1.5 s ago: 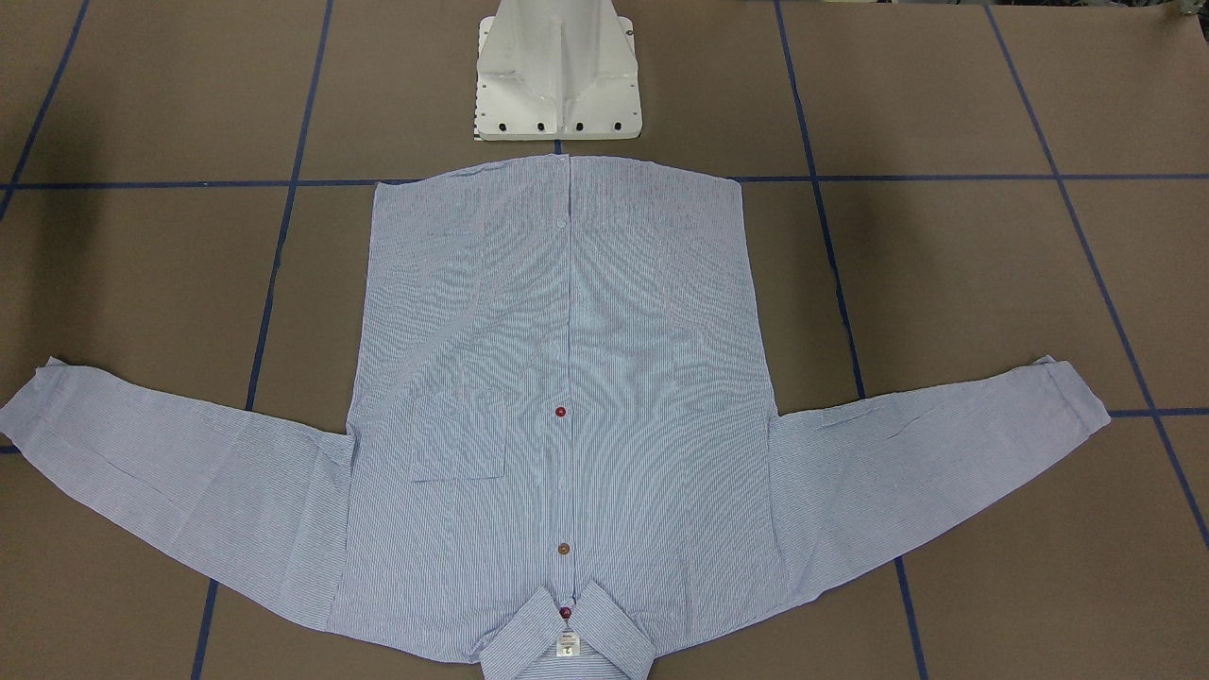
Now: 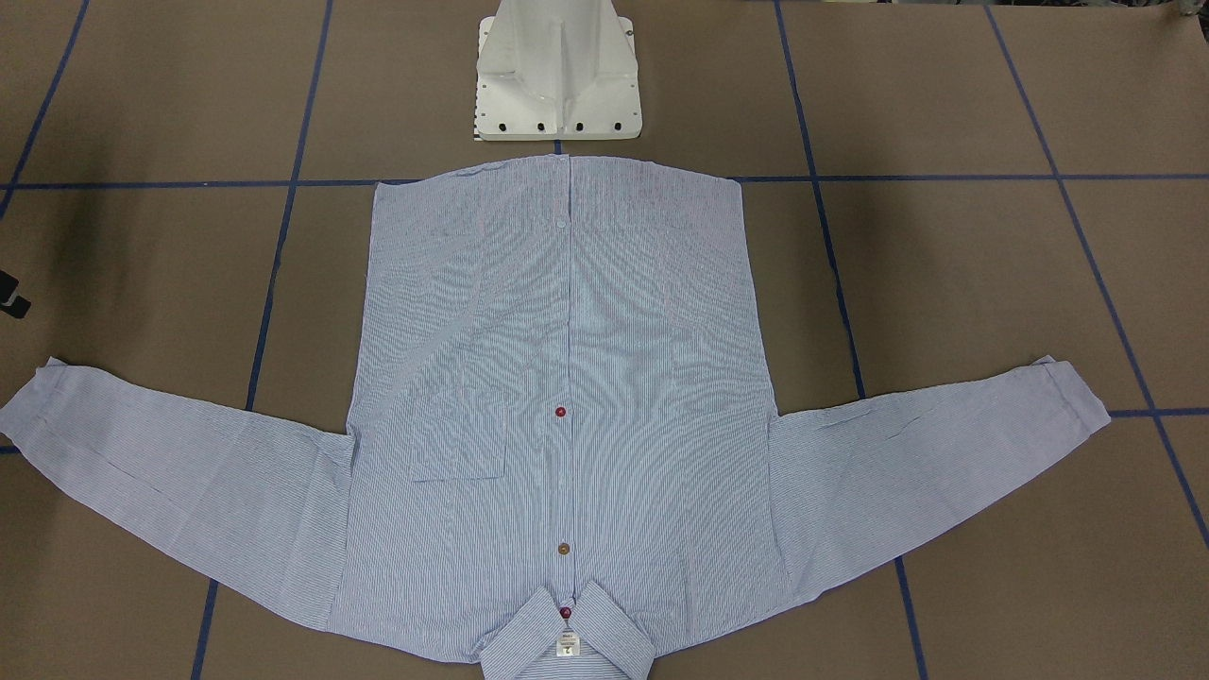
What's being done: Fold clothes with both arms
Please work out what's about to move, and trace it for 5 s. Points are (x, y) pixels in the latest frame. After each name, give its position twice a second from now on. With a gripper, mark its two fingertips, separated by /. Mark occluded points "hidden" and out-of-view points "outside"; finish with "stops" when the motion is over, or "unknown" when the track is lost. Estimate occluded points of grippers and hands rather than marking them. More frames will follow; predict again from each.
light blue striped shirt: (557, 431) (557, 431) (557, 431) (557, 431) (557, 431) (557, 431) (557, 431) (570, 431) (591, 432) (612, 432) (622, 433)
robot's right gripper: (23, 312)/outside (51, 363)/(9, 343) (66, 374)/(29, 353) (81, 377)/(46, 355) (78, 377)/(45, 356) (69, 371)/(61, 365) (66, 370)/(66, 369) (164, 396)/(163, 396) (367, 418)/(366, 418) (560, 435)/(558, 435) (645, 422)/(643, 421)

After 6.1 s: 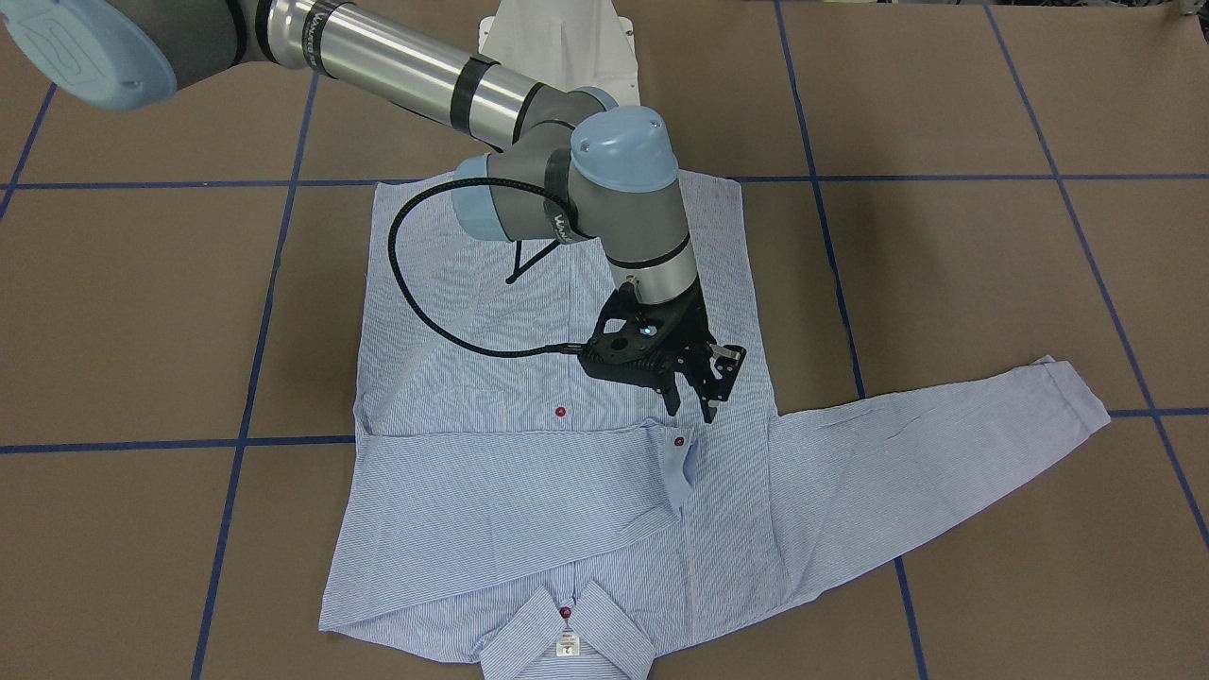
light blue striped shirt: (622, 433) (622, 433) (622, 433) (622, 433) (622, 433) (622, 433) (622, 433) (622, 433) (619, 433) (614, 432) (595, 427)
robot's left gripper: outside outside (1191, 336)/(1119, 313) (1057, 345)/(1004, 339) (1070, 332)/(1025, 338) (1083, 350)/(1040, 359) (1079, 363)/(1042, 372) (1072, 368)/(1046, 375) (1056, 374)/(1055, 374) (1013, 417)/(1012, 418) (863, 438)/(862, 438)
robot's right gripper: (708, 419)/(680, 414) (745, 419)/(668, 407) (684, 416)/(609, 406) (547, 400)/(481, 392) (487, 392)/(425, 384) (480, 394)/(418, 385) (476, 395)/(414, 386) (474, 396)/(413, 387) (477, 395)/(415, 386) (450, 397)/(387, 390) (336, 423)/(274, 412)

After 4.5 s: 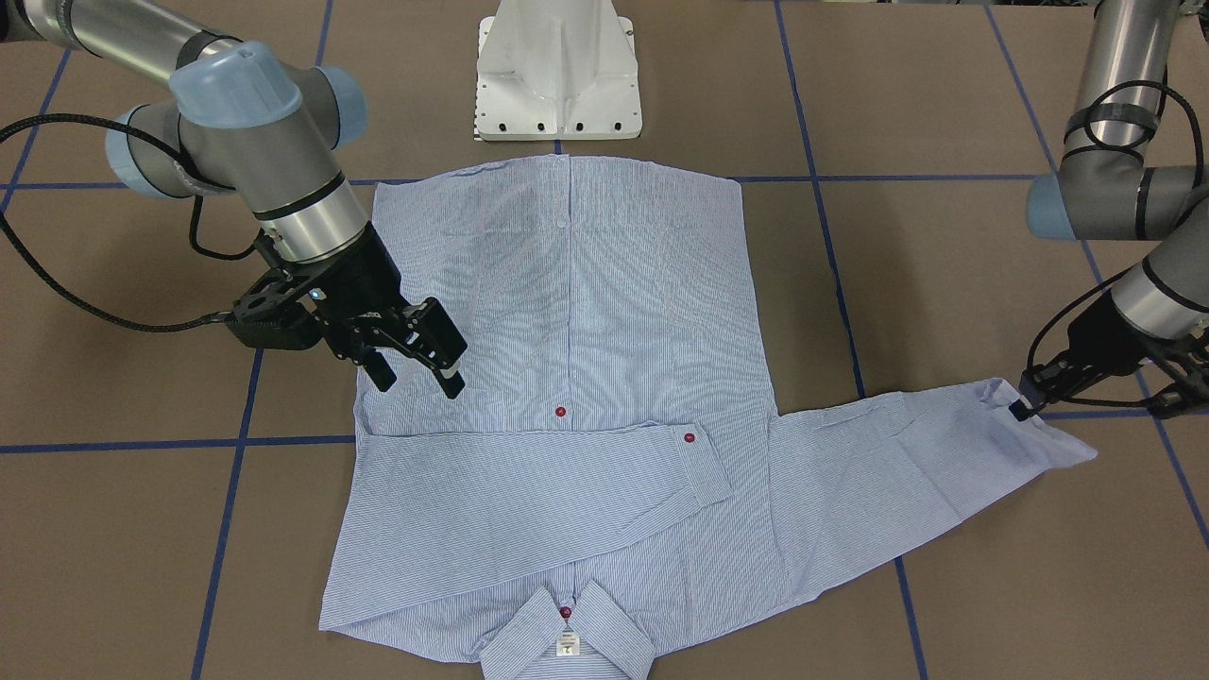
light blue striped shirt: (616, 433) (597, 427) (578, 422) (568, 419) stops
robot's left gripper: (1019, 412)/(1018, 413) (884, 439)/(883, 440) (625, 408)/(624, 408) (511, 415)/(505, 416) (512, 399)/(464, 406) (597, 331)/(534, 330) (649, 279)/(589, 272) (666, 267)/(607, 258) (674, 271)/(616, 263) stops
robot's right gripper: (457, 395)/(394, 388) (346, 423)/(283, 412) (218, 393)/(160, 379) (164, 377)/(103, 363) (173, 360)/(112, 348) (270, 317)/(213, 312) (383, 234)/(338, 221) (408, 188)/(369, 168) (403, 199)/(365, 178) stops

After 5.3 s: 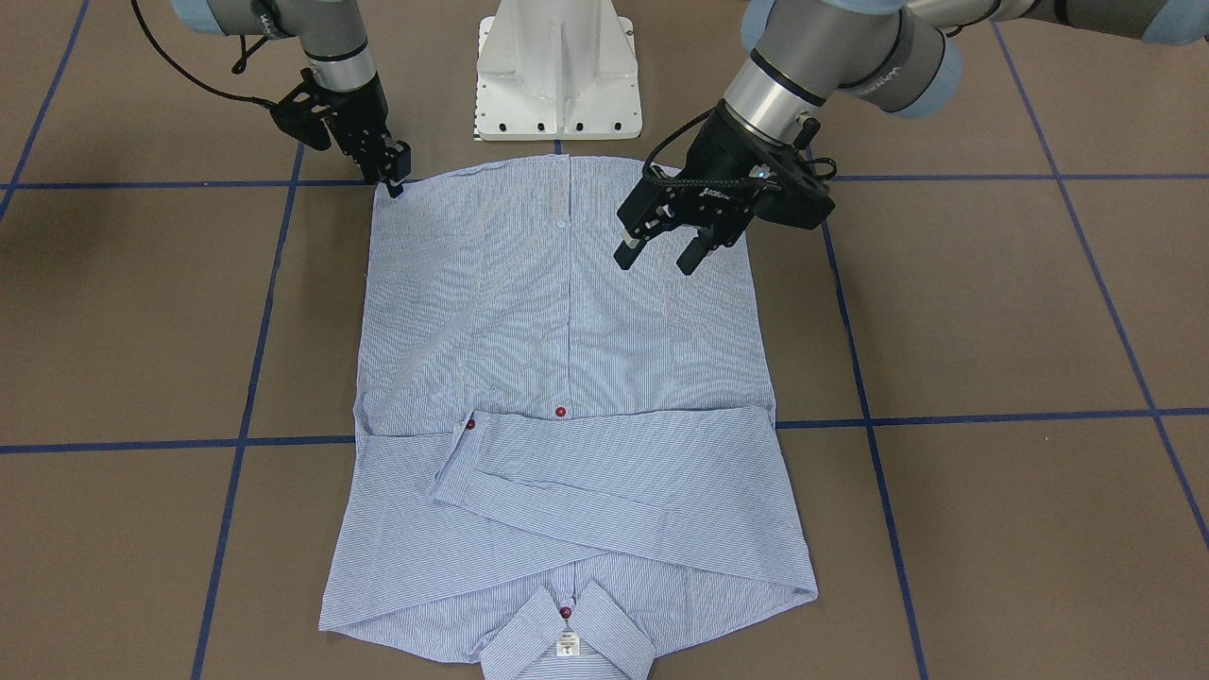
robot's left gripper: (679, 273)/(622, 266) (682, 273)/(625, 268) (696, 236)/(640, 239) (741, 202)/(690, 214) (759, 197)/(720, 211) (743, 191)/(712, 203) (744, 191)/(717, 202) (753, 188)/(726, 199) (744, 186)/(724, 195) (732, 185)/(731, 185) (740, 154)/(740, 154)
robot's right gripper: (397, 197)/(374, 184) (387, 190)/(386, 190) (392, 176)/(392, 175) (390, 175)/(389, 175) stops

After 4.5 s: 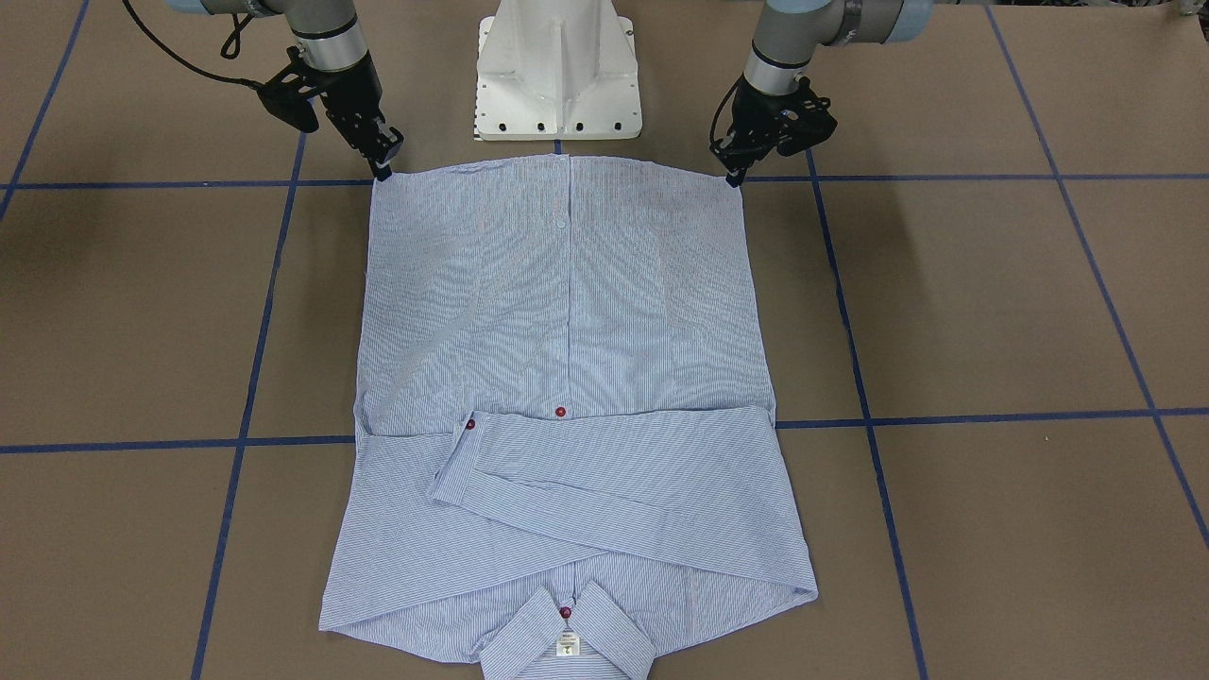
light blue striped shirt: (567, 419) (568, 407) (568, 394) (570, 405) (574, 441) (574, 461) (574, 478) (574, 490) stops
robot's left gripper: (732, 186)/(731, 186) (739, 158)/(739, 158) (733, 117)/(733, 117) (715, 167)/(715, 167) (781, 287)/(780, 287) (830, 382)/(830, 382) (820, 478)/(819, 478) (818, 545)/(818, 545) (850, 568)/(835, 582) (872, 567)/(844, 592) (877, 552)/(849, 575)
robot's right gripper: (384, 180)/(384, 179) (382, 176)/(381, 176) (361, 143)/(360, 143) (372, 187)/(372, 187) (338, 298)/(337, 298) (300, 426)/(300, 425) (325, 527)/(325, 526) (336, 564)/(336, 563) (335, 582)/(335, 581) (324, 611)/(314, 568) (337, 496)/(324, 446)

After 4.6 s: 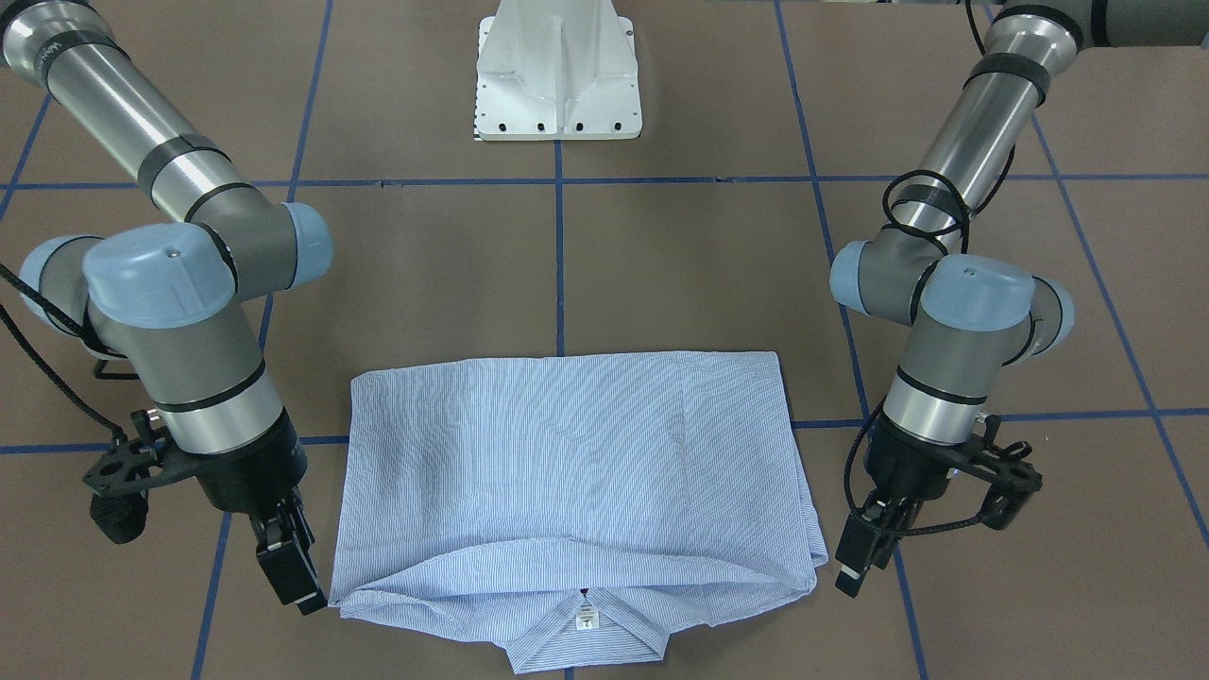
light blue striped shirt: (574, 495) (574, 495) (574, 495) (574, 495) (574, 494) (574, 493) (543, 428) (511, 363) (495, 329) stops
robot's left gripper: (874, 566)/(846, 591) (877, 549)/(849, 571) (877, 544)/(849, 565) (881, 542)/(854, 563) (883, 541)/(856, 561) (882, 540)/(856, 560) (854, 492)/(826, 506) (807, 414)/(782, 426) (730, 323)/(704, 335) (704, 323)/(677, 337) (700, 321)/(672, 337)
robot's right gripper: (317, 605)/(307, 555) (341, 460)/(328, 415) (369, 394)/(354, 358) (370, 404)/(355, 368) (372, 409)/(360, 380) (372, 379)/(372, 379) (382, 221)/(382, 220) (407, 83)/(396, 75) (418, 107)/(382, 79) (421, 129)/(386, 100) (420, 135)/(386, 105)

